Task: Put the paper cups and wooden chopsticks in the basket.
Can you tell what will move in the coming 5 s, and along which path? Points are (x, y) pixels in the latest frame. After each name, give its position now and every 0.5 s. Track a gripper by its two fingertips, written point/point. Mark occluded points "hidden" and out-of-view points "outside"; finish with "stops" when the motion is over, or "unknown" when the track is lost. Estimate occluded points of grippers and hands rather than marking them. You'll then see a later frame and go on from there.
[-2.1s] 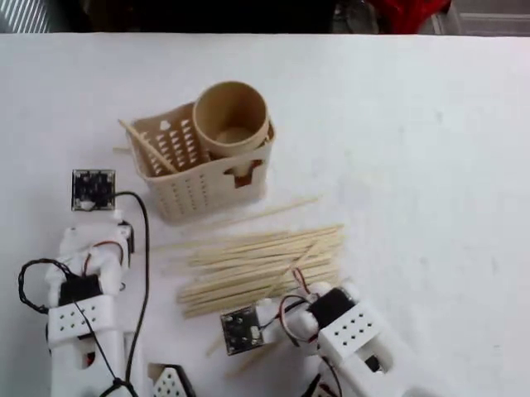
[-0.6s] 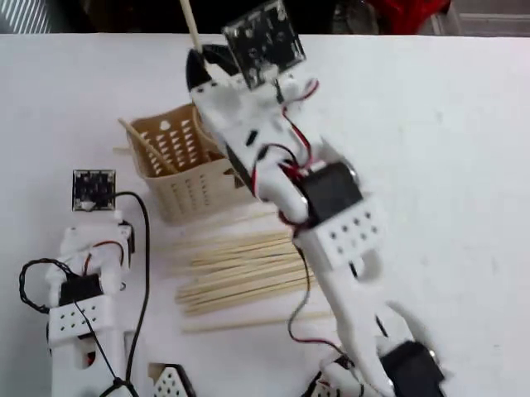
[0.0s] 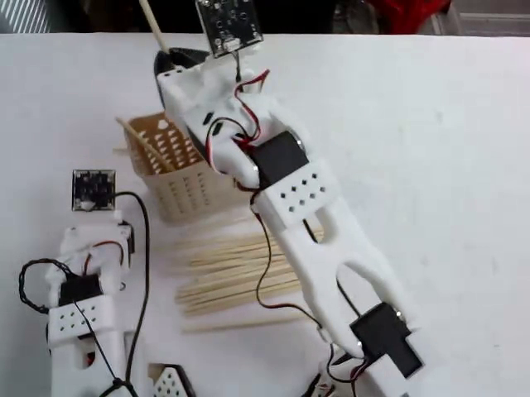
wooden chopstick: (172, 60) (160, 69) (153, 89) (151, 117) (154, 146) (157, 175) stops
wooden chopstick: (258, 323) (258, 323) (258, 323) (258, 323) (258, 323) (258, 323) (255, 287) (253, 252) (251, 217) (209, 169) (166, 121)
right gripper: (161, 53)/(171, 50) (148, 41)/(159, 38) (148, 81)/(162, 76) (171, 142)/(188, 130) (221, 233)/(228, 217) (270, 324)/(268, 303) (268, 294)/(269, 277) (266, 264)/(271, 251) (263, 233)/(272, 226) (215, 181)/(224, 175) (166, 129)/(175, 125)

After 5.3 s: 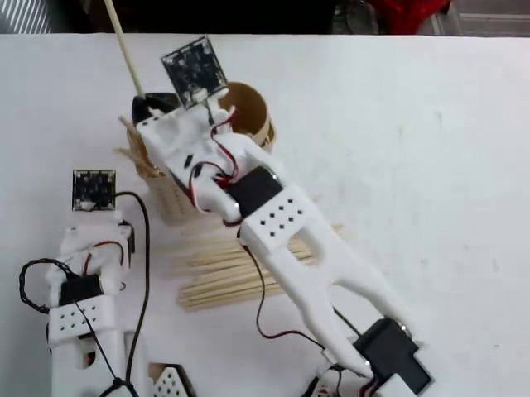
wooden chopstick: (141, 93) (157, 151) (160, 163) stops
wooden chopstick: (263, 261) (263, 261) (263, 261) (263, 261) (263, 261) (263, 264) (265, 262) (266, 265) (268, 267) (271, 272) (271, 276)
wooden chopstick: (265, 252) (265, 252) (265, 252) (265, 252) (265, 252) (265, 252) (258, 250) (266, 252) (272, 255) (273, 257) (273, 260)
wooden chopstick: (262, 271) (262, 271) (262, 271) (262, 271) (262, 271) (262, 271) (263, 268) (267, 270) (270, 280) (269, 292) (267, 296)
right gripper: (137, 98)/(147, 94) (153, 107)/(185, 92) (242, 205)/(260, 186) (268, 263)/(273, 242) (267, 278)/(272, 257) (265, 273)/(269, 257) (270, 263)/(274, 253) (282, 267)/(285, 256) (289, 278)/(294, 260) (287, 281)/(296, 260) (282, 288)/(293, 268)

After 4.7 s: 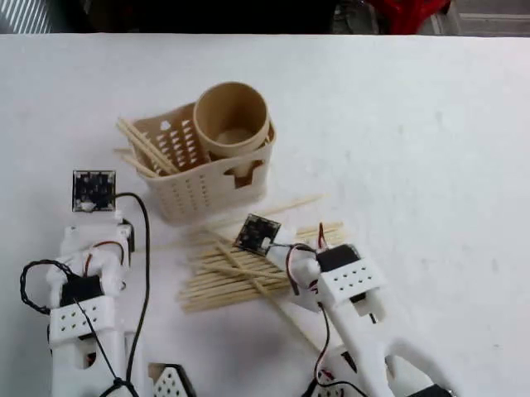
wooden chopstick: (157, 178) (157, 178) (157, 178) (158, 175) (158, 166) (158, 163) stops
wooden chopstick: (273, 275) (269, 277) (268, 296) (268, 283) (267, 229) (268, 234) (269, 254) (267, 266) (263, 274) (258, 281) (254, 261)
wooden chopstick: (273, 258) (273, 261) (269, 267) (269, 263) (276, 247) (280, 252) (284, 261) (281, 264) (275, 262) (269, 261) (266, 261)
wooden chopstick: (260, 294) (260, 299) (250, 305) (250, 307) (258, 307) stops
wooden chopstick: (267, 296) (267, 296) (265, 302) (264, 304) (261, 304) (261, 308) (260, 312) (259, 314) (257, 316) stops
right gripper: (285, 280)/(296, 259) (280, 294)/(291, 274) (266, 301)/(273, 283) (264, 281)/(269, 268) (266, 240)/(274, 224) (271, 244)/(281, 227) (276, 260)/(288, 242) (270, 269)/(282, 253) (257, 273)/(266, 260) (243, 278)/(250, 267) (241, 261)/(248, 252)

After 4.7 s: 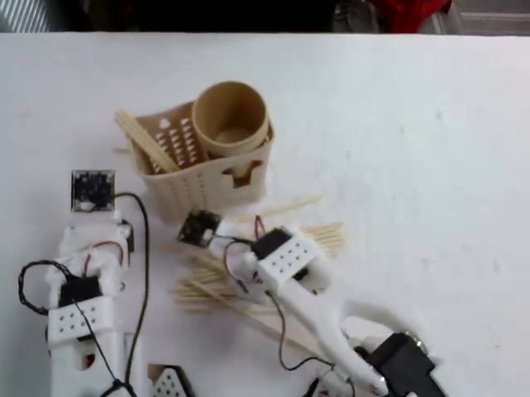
wooden chopstick: (257, 284) (253, 246) (238, 203) (182, 140) (142, 105) (158, 151) stops
wooden chopstick: (267, 261) (266, 261) (265, 261) (265, 261) (265, 261) (265, 261) (265, 261) (265, 261) (261, 260) (256, 259) (233, 232)
right gripper: (238, 280)/(243, 270) (243, 249)/(251, 240) (235, 211)/(245, 201) (175, 139)/(187, 129) (133, 90)/(151, 77) (204, 189)/(227, 167) (246, 256)/(260, 235) (254, 271)/(267, 251) (255, 271)/(267, 255) (257, 270)/(266, 258) (235, 240)/(243, 232)

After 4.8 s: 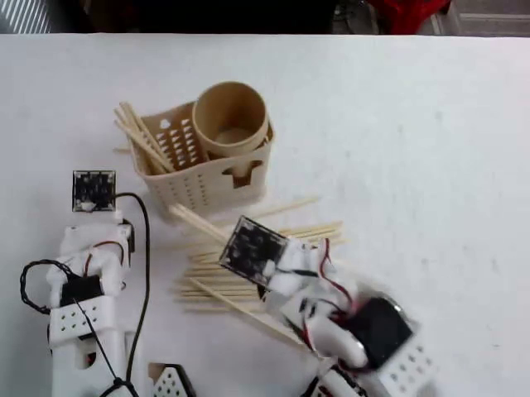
wooden chopstick: (253, 258) (203, 193) (153, 128) (138, 107) (158, 149) (156, 175) stops
wooden chopstick: (255, 318) (255, 318) (255, 318) (255, 318) (255, 318) (255, 318) (255, 318) (255, 318) (255, 318) (257, 314) (265, 294)
right gripper: (258, 269)/(265, 260) (201, 198)/(211, 190) (145, 127)/(157, 120) (128, 89)/(145, 80) (171, 116)/(195, 99) (222, 186)/(242, 163) (265, 274)/(276, 252) (257, 305)/(263, 283) (246, 309)/(254, 287) (245, 316)/(253, 295) (251, 319)/(253, 299)

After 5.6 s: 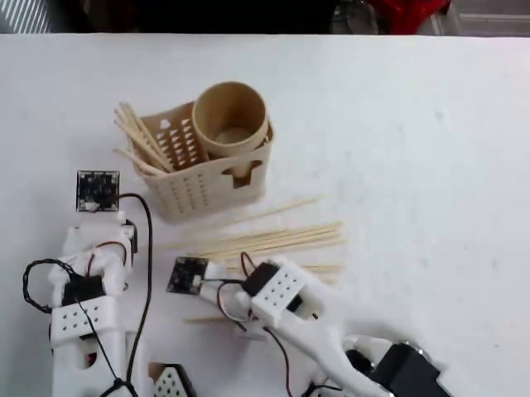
wooden chopstick: (262, 318) (254, 285) (237, 234) (181, 130) (147, 101) (168, 132) (185, 157) (185, 157) (185, 157) (184, 154) (182, 151)
left gripper: (108, 232)/(123, 232) (108, 232)/(123, 232) (108, 232)/(123, 232) (108, 232)/(123, 232) (107, 232)/(121, 232) (97, 232)/(112, 232) (102, 231)/(116, 232) (162, 227)/(173, 235) (222, 224)/(231, 238) (241, 219)/(248, 236) (247, 215)/(253, 234)
right gripper: (238, 323)/(243, 306) (244, 290)/(247, 277) (232, 235)/(237, 225) (160, 115)/(173, 104) (141, 95)/(154, 86) (250, 166)/(268, 154) (342, 229)/(363, 215) (366, 257)/(382, 249) (389, 285)/(402, 282) (393, 294)/(405, 292) (392, 298)/(403, 295)

